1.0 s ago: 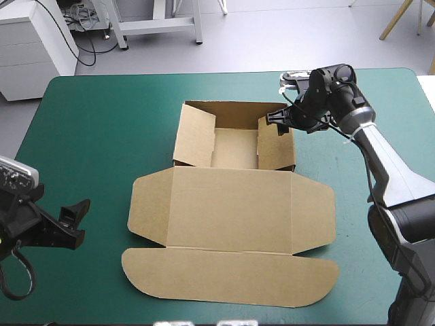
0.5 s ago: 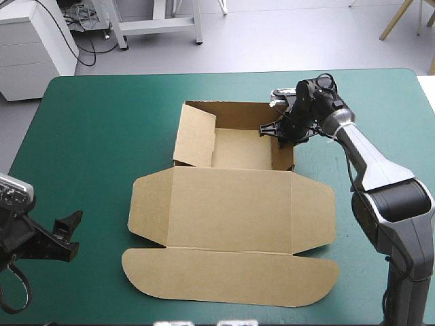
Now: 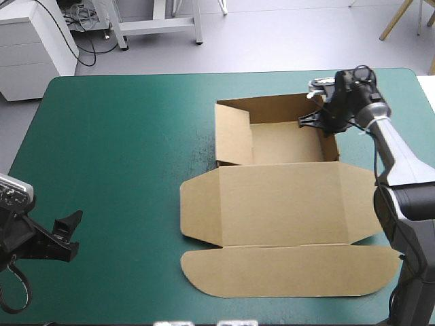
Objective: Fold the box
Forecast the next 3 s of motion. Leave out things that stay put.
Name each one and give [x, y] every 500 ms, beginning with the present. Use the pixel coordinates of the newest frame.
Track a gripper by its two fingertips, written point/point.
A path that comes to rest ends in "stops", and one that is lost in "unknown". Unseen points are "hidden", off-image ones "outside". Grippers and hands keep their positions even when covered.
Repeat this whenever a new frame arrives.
brown cardboard box: [285, 202] [340, 197] [362, 200] [370, 201] stops
left gripper: [82, 212]/[77, 247] [82, 212]/[77, 247] [80, 211]/[76, 245] [76, 210]/[74, 244] [69, 206]/[69, 240] [52, 200]/[58, 233] [43, 197]/[50, 231]
right gripper: [323, 138]/[327, 134] [399, 140]/[403, 137] [424, 153]/[428, 150] [431, 158]/[434, 153] outside [351, 108]/[357, 99] [294, 121]/[300, 102]

